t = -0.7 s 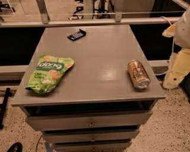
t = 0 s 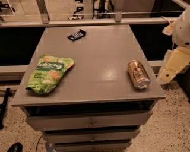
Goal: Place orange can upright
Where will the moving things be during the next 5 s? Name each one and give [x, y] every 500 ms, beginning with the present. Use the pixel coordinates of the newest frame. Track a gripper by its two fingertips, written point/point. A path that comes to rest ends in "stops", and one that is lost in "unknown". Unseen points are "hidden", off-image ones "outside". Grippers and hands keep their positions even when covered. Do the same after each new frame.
orange can: [139, 74] [139, 74] [139, 74] [139, 74] [139, 74] [139, 74] [138, 73] [137, 71] [138, 63] [138, 54] [141, 47]
robot gripper: [160, 81]/[164, 31] [148, 78]/[157, 40] [136, 75]/[150, 48] [126, 73]/[146, 55] [120, 71]/[149, 61] [119, 71]/[148, 66] [124, 69]/[145, 66] [125, 65]/[144, 62] [125, 56]/[142, 53] [125, 46]/[139, 43] [132, 37]/[141, 35]

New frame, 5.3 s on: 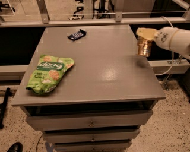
orange can: [145, 43] [153, 55] [159, 59] [163, 56] [165, 50] [162, 45] [151, 43] [144, 49] [140, 55] [141, 57] [142, 58]
robot gripper: [138, 32]/[144, 31] [146, 45]/[153, 44] [152, 49]/[159, 48] [156, 46]/[164, 45] [159, 40]/[167, 38] [157, 35]/[166, 32] [148, 32]/[155, 29] [139, 41]/[147, 36] [135, 48]/[140, 41] [138, 51]/[142, 43] [137, 52]/[142, 43]

